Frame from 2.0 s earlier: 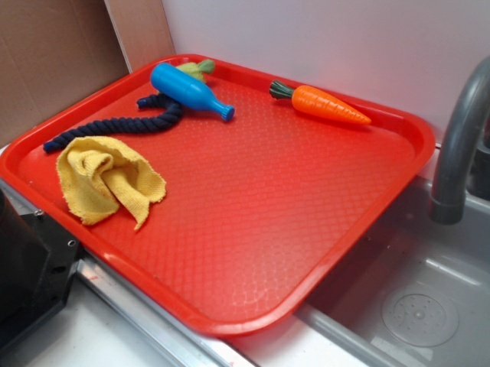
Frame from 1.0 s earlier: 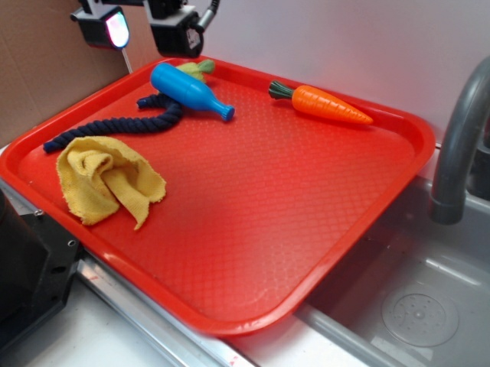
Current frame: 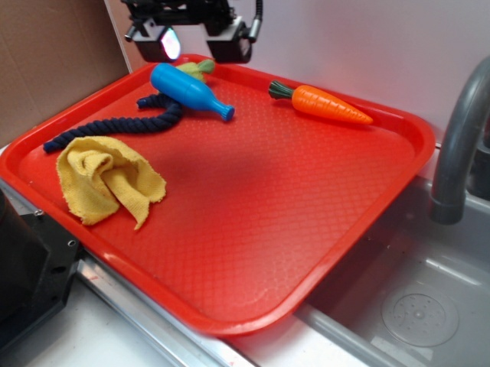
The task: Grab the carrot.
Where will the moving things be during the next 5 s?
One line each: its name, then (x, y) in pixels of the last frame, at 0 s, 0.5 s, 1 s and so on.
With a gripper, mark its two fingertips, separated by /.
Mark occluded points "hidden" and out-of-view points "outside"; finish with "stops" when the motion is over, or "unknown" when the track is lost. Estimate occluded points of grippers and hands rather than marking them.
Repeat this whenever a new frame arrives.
black two-finger gripper: (165, 61)/(220, 62) (209, 76)/(263, 71) (248, 80)/(301, 81) (269, 101)/(322, 107) (279, 112)/(334, 119) (270, 92)/(326, 93) (279, 99)/(334, 102) (277, 98)/(333, 101) (281, 100)/(338, 103) (275, 95)/(331, 97) (279, 97)/(334, 101)

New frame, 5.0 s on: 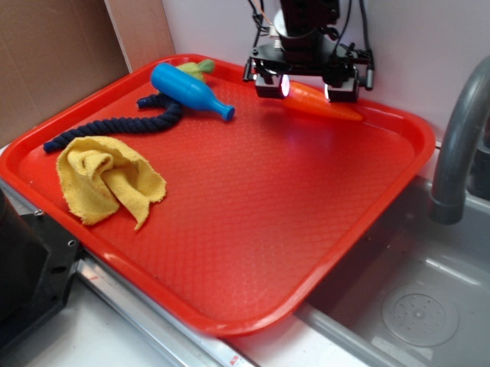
orange toy carrot: (309, 100) (308, 99) (277, 95) (276, 94) (274, 93) (274, 92) (273, 91) (261, 88) (257, 85) stops
green plush toy: (191, 73) (195, 73) (192, 73) (192, 73) (191, 73) (191, 73) (191, 73) (188, 73) (185, 73) (183, 69) (181, 62)
black two-finger gripper: (279, 97)/(334, 101) (295, 105)/(340, 112) (293, 123)/(309, 122) (254, 128)/(285, 118) (214, 134)/(262, 114) (232, 123)/(281, 107) (250, 112)/(300, 99) (232, 105)/(283, 91) (211, 93)/(262, 76) (218, 94)/(263, 81) (235, 98)/(273, 90)

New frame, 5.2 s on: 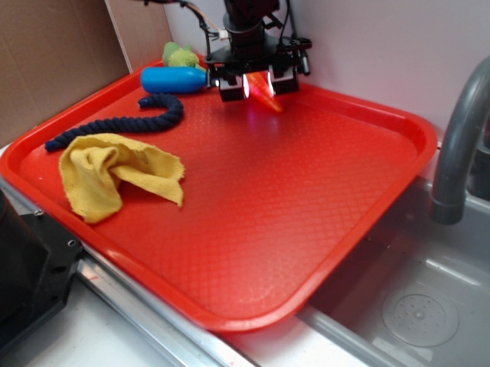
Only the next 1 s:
orange toy carrot: (254, 84) (236, 83) (226, 83)
green plush toy: (181, 60) (174, 62) (171, 63)
black two-finger gripper: (242, 99)/(277, 94) (229, 107)/(259, 99) (222, 112)/(248, 102)

